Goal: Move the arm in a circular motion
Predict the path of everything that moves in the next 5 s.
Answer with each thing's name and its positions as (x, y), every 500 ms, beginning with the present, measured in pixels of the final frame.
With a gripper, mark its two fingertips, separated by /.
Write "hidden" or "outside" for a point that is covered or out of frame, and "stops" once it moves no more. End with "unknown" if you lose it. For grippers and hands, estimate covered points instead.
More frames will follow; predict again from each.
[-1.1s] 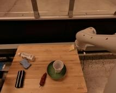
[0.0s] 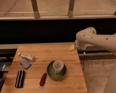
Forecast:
robot's right gripper: (70, 51)/(82, 49) (70, 51)/(82, 49) (70, 51)/(82, 49) (69, 48)/(81, 46) (60, 45)/(71, 42) (47, 50)/(58, 44) (45, 60)/(55, 51) (53, 63)/(64, 55) (60, 54)/(71, 48) (57, 44)/(67, 38) (51, 44)/(59, 37)

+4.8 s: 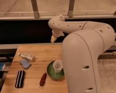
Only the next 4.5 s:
robot's right gripper: (53, 43)/(62, 36) (48, 51)/(56, 43) (49, 64)/(58, 53) (55, 66)/(64, 56) (61, 56)/(71, 48) (63, 47)/(73, 40) (60, 45)/(68, 39) (54, 53)/(62, 45) (55, 64)/(64, 55) (57, 64)/(67, 55)

